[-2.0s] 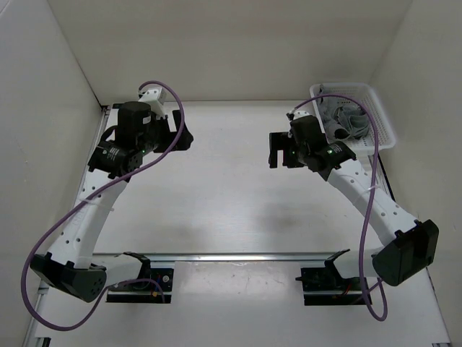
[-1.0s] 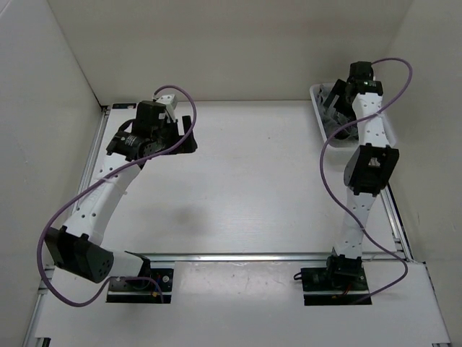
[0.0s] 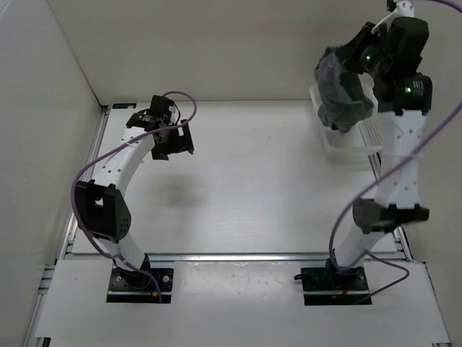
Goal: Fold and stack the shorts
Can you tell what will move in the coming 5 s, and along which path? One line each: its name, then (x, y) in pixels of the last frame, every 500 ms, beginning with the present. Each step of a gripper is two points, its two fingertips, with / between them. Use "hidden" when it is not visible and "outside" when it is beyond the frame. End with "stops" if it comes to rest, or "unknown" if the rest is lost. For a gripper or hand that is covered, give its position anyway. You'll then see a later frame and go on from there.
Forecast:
grey shorts: (341, 90) (262, 193) (245, 216) (245, 216) (244, 196) (236, 95) (225, 163) (225, 163) (226, 161) (228, 156) (232, 162)
robot's left gripper: (169, 158)/(191, 152) (137, 146)/(158, 132) (190, 163)/(211, 157) (227, 174)/(247, 172) (227, 164)/(227, 164) (177, 89)/(177, 89) (166, 181)/(181, 170) (162, 218)/(176, 205) (170, 216)/(171, 215) (168, 183)/(168, 183) (162, 196)/(179, 182)
robot's right gripper: (339, 51)/(339, 51) (249, 166)/(266, 159) (258, 190)/(275, 187) (258, 197)/(276, 196) (268, 166)/(268, 166) (299, 93)/(299, 93) (280, 212)/(304, 207) (284, 205)/(299, 213) (280, 199)/(287, 205) (286, 177)/(286, 177) (289, 196)/(289, 196)

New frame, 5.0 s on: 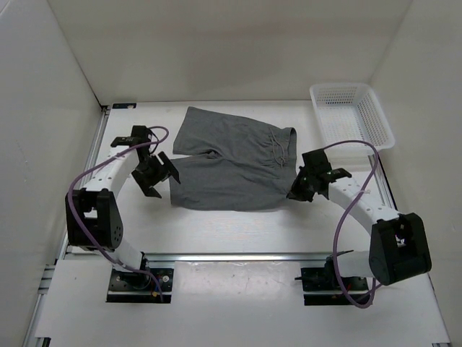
grey shorts: (232, 162) (232, 163) (232, 163) (232, 159) (236, 176) (236, 176) (236, 176) (236, 176) (236, 176) (236, 176) (240, 169)
robot's left gripper: (162, 196)/(179, 182) (164, 218)/(175, 209) (176, 199)/(176, 199) (176, 183)/(176, 183) (168, 217)/(173, 214) (167, 198)/(177, 192) (172, 236)/(183, 228) (175, 235)/(181, 231) (171, 231)/(181, 223) (174, 226)/(174, 226) (176, 193)/(176, 193)
robot's right gripper: (289, 196)/(290, 196) (287, 201)/(305, 212) (285, 196)/(302, 209) (291, 189)/(291, 189) (295, 207)/(311, 217) (303, 197)/(317, 206) (292, 197)/(309, 208) (293, 212)/(306, 223) (291, 207)/(302, 216) (292, 207)/(301, 214) (298, 209)/(298, 209)

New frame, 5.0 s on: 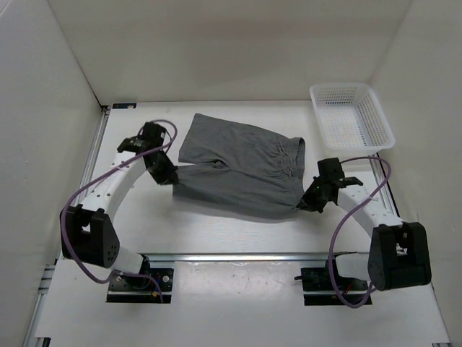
grey shorts: (240, 168) (239, 149) (242, 146) (243, 146) (243, 146) (242, 138) (235, 147) (235, 187) (235, 194) (236, 193) (238, 190)
robot's left gripper: (176, 182)/(176, 182) (183, 120)/(183, 120) (183, 116)/(197, 103) (168, 144)/(184, 131) (183, 165)/(194, 156) (188, 155)/(188, 155) (177, 165)/(178, 164) (171, 204)/(171, 204) (156, 196)/(175, 184) (155, 196)/(175, 183) (155, 191)/(174, 179)
robot's right gripper: (299, 206)/(299, 206) (305, 163)/(305, 163) (291, 115)/(308, 129) (295, 159)/(313, 173) (293, 159)/(307, 174) (293, 149)/(293, 149) (289, 157)/(289, 157) (293, 211)/(300, 215) (298, 188)/(319, 198) (305, 187)/(305, 187) (307, 161)/(307, 161)

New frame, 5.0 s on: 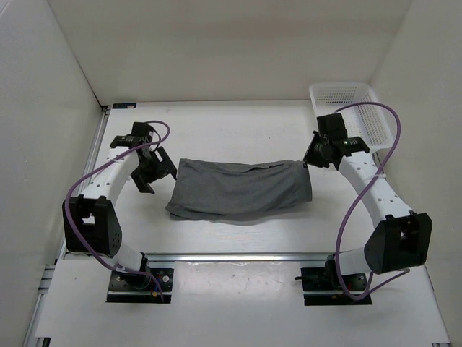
grey shorts: (238, 189) (241, 190) (241, 190) (239, 189) (240, 189) (239, 188) (240, 188) (230, 186) (217, 184) (236, 189) (240, 190)
robot's left gripper: (155, 191)/(174, 179) (162, 188)/(182, 177) (180, 193)/(202, 185) (181, 189)/(202, 183) (182, 188)/(203, 182) (172, 189)/(194, 182) (172, 211)/(190, 203) (169, 192)/(170, 192) (176, 153)/(177, 152) (250, 189)/(271, 198) (195, 161)/(215, 158)
robot's right gripper: (307, 161)/(307, 161) (297, 154)/(311, 160) (301, 181)/(301, 181) (298, 186)/(298, 186) (302, 188)/(302, 188) (295, 179)/(302, 182) (298, 166)/(312, 170) (303, 168)/(317, 173) (308, 170)/(322, 175) (312, 175)/(326, 180) (290, 178)/(305, 180)

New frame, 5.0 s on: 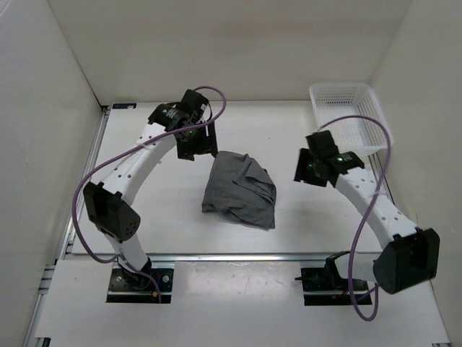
grey shorts: (240, 190) (240, 190) (240, 190) (238, 184) (233, 180) (234, 179) (234, 179) (234, 179) (234, 178) (235, 180) (236, 184)
robot's left gripper: (196, 159)/(217, 156) (187, 184)/(206, 179) (168, 181)/(187, 174) (164, 181)/(183, 174) (157, 183)/(176, 176) (167, 185)/(186, 178) (202, 198)/(224, 198) (215, 194)/(215, 194) (212, 191)/(212, 191) (197, 204)/(215, 202) (205, 166)/(218, 164)
robot's right gripper: (296, 178)/(309, 181) (236, 181)/(258, 174) (253, 176)/(253, 176) (236, 147)/(236, 147) (219, 146)/(219, 146) (275, 143)/(294, 148) (257, 179)/(277, 181) (262, 181)/(262, 181) (260, 168)/(260, 168) (259, 208)/(277, 205) (255, 168)/(268, 169)

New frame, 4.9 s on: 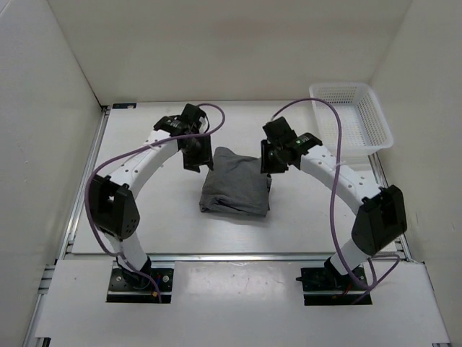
robot's left gripper: (201, 171)/(213, 169) (206, 177)/(218, 175) (205, 179)/(217, 177) (205, 178)/(219, 176) (202, 204)/(220, 203) (214, 205)/(214, 205) (212, 202)/(212, 202) (196, 202)/(217, 201) (210, 183)/(222, 182) (204, 196)/(221, 194) (180, 157)/(206, 153)
robot's right gripper: (261, 172)/(268, 172) (254, 168)/(270, 171) (256, 161)/(256, 161) (267, 165)/(272, 166) (268, 183)/(289, 186) (269, 204)/(269, 204) (265, 201)/(265, 201) (264, 204)/(285, 204) (265, 194)/(265, 194) (257, 185)/(268, 184) (290, 149)/(318, 153)

